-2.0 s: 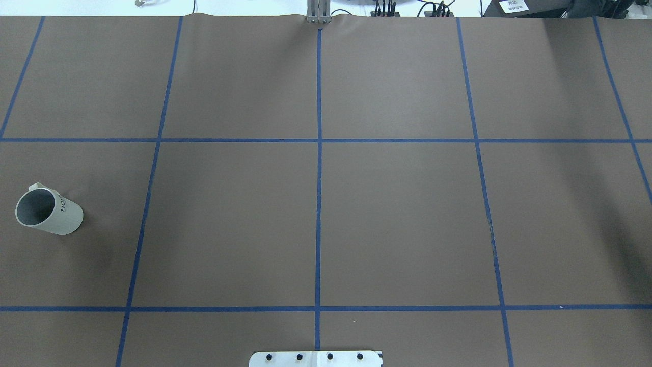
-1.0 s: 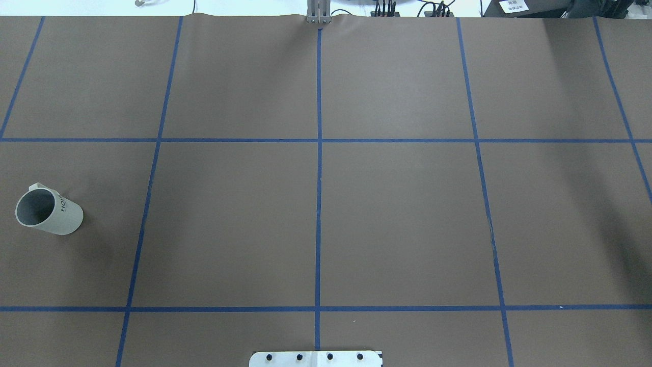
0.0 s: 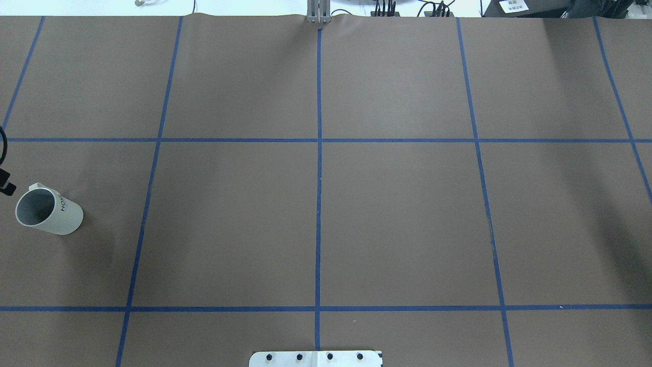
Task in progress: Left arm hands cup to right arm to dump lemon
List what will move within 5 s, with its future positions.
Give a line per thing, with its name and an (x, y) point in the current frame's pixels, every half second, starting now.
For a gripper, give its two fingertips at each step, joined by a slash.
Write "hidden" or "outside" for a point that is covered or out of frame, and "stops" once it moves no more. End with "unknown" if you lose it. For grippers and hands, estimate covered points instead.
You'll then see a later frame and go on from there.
white mug: (50, 211) (50, 211) (51, 211) (64, 201) (78, 191) (92, 181) (180, 170) (256, 158) (291, 142) (306, 134) (316, 130)
yellow-green lemon: hidden hidden hidden hidden hidden hidden hidden (258, 164) (292, 149) (307, 140) (317, 136)
robot's left gripper: outside/(11, 192) outside/(28, 208) (0, 208)/(34, 214) (13, 209)/(35, 213) (32, 206)/(33, 207) (65, 181)/(67, 181) (149, 165)/(151, 165) (239, 159)/(240, 159) (270, 147)/(271, 146) (291, 136)/(293, 135) (297, 134)/(298, 133)
robot's right gripper: outside outside outside outside outside (631, 147)/outside (552, 146)/(584, 142) (484, 146)/(514, 146) (413, 177)/(444, 170) (345, 198)/(382, 184) (328, 206)/(367, 189)

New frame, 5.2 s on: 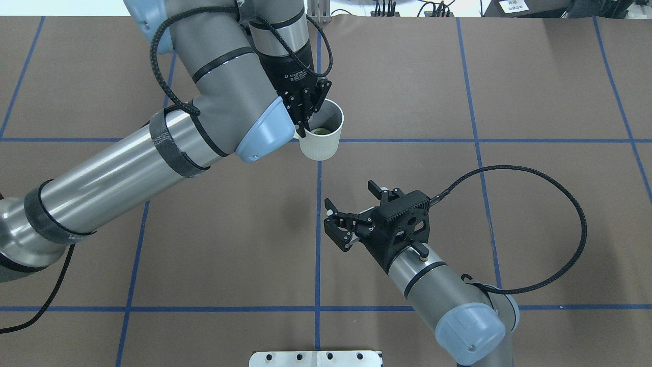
white mug: (320, 129) (329, 137) (337, 143) (345, 149) (350, 155) (354, 161) (359, 167) (364, 174) (366, 177) (375, 174) (401, 160)
yellow-green lemon: (321, 136) (329, 142) (337, 147) (345, 154) (350, 160) (353, 166) (358, 174) (363, 181) (366, 184) (375, 181) (400, 168)
robot's left gripper: (303, 134)/(304, 133) (312, 141)/(314, 140) (318, 145)/(319, 144) (327, 153)/(329, 152) (331, 159)/(333, 158) (335, 165)/(337, 164) (340, 173)/(341, 172) (345, 182)/(347, 181) (347, 185)/(349, 184) (348, 186)/(353, 183) (328, 165)/(365, 144)
robot's right gripper: (327, 202)/(366, 185) (324, 193)/(365, 178) (326, 191)/(367, 176) (327, 192)/(369, 177) (331, 188)/(373, 174) (333, 186)/(375, 173) (335, 184)/(377, 171) (336, 184)/(378, 171) (337, 186)/(377, 174) (340, 186)/(377, 175) (344, 184)/(380, 173)

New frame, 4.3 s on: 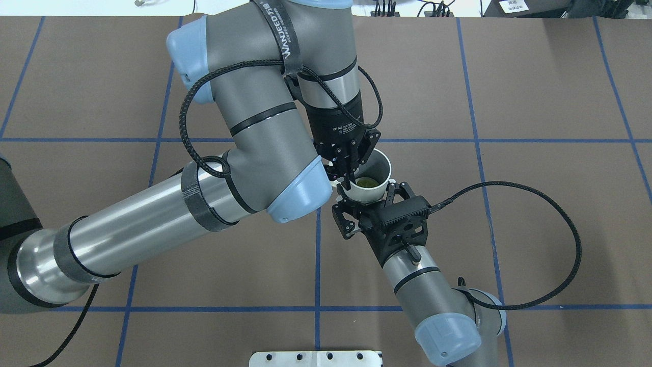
white mug: (367, 178) (392, 165) (418, 151) (484, 139) (593, 145) hidden hidden hidden hidden hidden hidden
yellow-green lemon: (367, 185) (392, 172) (417, 160) hidden hidden hidden hidden hidden hidden hidden hidden
robot's left gripper: (348, 186)/(350, 185) (337, 177)/(365, 161) (310, 150)/(355, 123) (301, 145)/(345, 118) (302, 149)/(346, 123) (303, 158)/(346, 133) (302, 159)/(345, 134) (303, 157)/(346, 132) (303, 156)/(347, 131) stops
robot's right gripper: (340, 186)/(376, 174) (340, 186)/(377, 174) (370, 167)/(407, 157) (451, 148)/(486, 141) (563, 152)/(590, 150) outside outside outside outside outside outside

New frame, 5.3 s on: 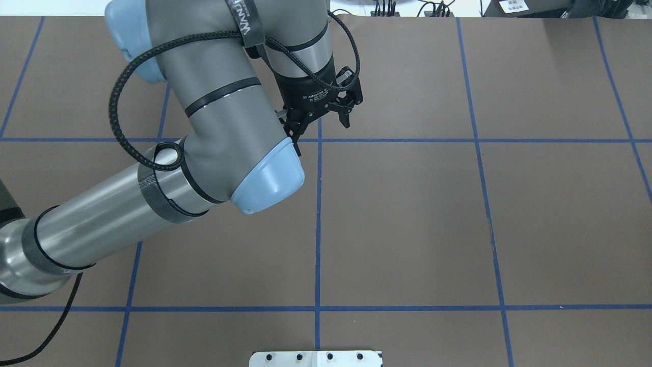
white mug: hidden hidden hidden hidden hidden hidden (644, 104) (573, 87) (491, 87) (408, 95) (369, 109)
robot's left gripper: (299, 151)/(343, 125) (294, 150)/(339, 124) (294, 158)/(338, 134) (290, 165)/(336, 141) (291, 167)/(337, 143) (291, 169)/(337, 145) (294, 171)/(341, 148) (289, 158)/(338, 134) (281, 140)/(329, 116) (274, 140)/(319, 116) (270, 134)/(315, 109)
robot's right gripper: outside outside outside outside outside outside outside/(636, 115) (549, 76)/(551, 100) (434, 79)/(458, 94) (372, 99)/(405, 109) (339, 119)/(376, 126)

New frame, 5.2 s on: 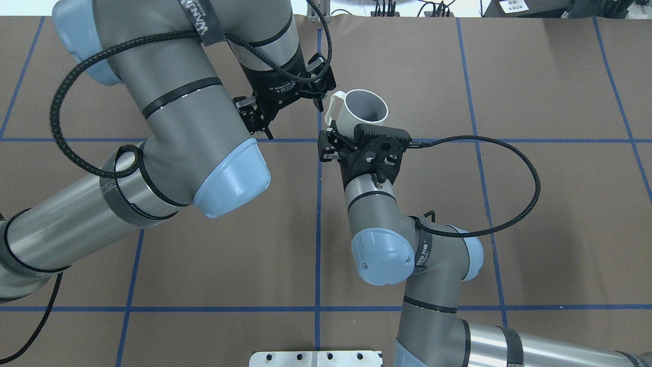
white mug: (360, 115) (346, 129) (344, 134) (346, 134) (346, 134) (346, 134) (347, 135) (345, 138) (348, 138) (350, 130) (321, 123)
robot's left gripper: (272, 133)/(317, 109) (294, 137)/(337, 111) (309, 145)/(346, 122) (313, 147)/(344, 128) (315, 149)/(343, 132) (319, 149)/(341, 136) (324, 147)/(338, 139) (329, 145)/(334, 142) (331, 144)/(333, 143) (332, 140)/(334, 139) (323, 111)/(325, 109)
robot's right gripper: (333, 125)/(369, 131) (322, 136)/(360, 138) (323, 136)/(362, 137) (323, 135)/(362, 136) (324, 135)/(363, 136) (324, 135)/(362, 136) (324, 135)/(363, 137) (321, 140)/(360, 141) (321, 142)/(365, 144) (327, 146)/(371, 147) (342, 154)/(384, 154)

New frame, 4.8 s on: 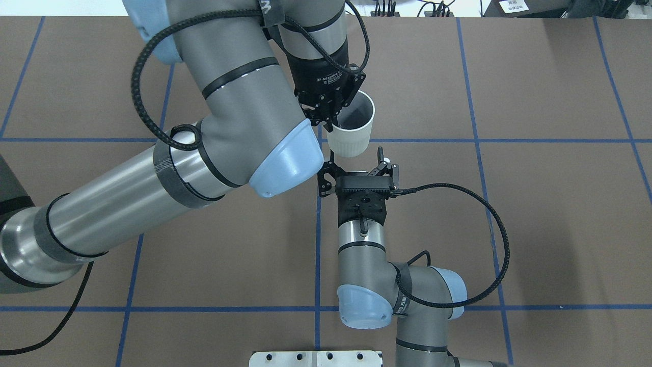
white mug: (350, 123) (291, 122) (216, 134) (132, 155) (67, 168) (40, 170) (46, 179) (51, 186) stops
robot's left gripper: (330, 128)/(332, 126) (292, 111)/(294, 110) (180, 137)/(182, 136) (94, 152)/(96, 152) (41, 163)/(43, 163) (14, 162)/(16, 163) (25, 176)/(26, 176) (27, 177)/(29, 178) (28, 176)/(31, 176) outside/(17, 148) outside
robot's right gripper: (333, 149)/(376, 150) (349, 158)/(391, 155) (360, 149)/(399, 143) (403, 130)/(439, 119) (468, 117)/(503, 103) (572, 126)/(606, 110) (613, 138)/(646, 125) (621, 145)/outside (626, 148)/outside (640, 153)/outside outside

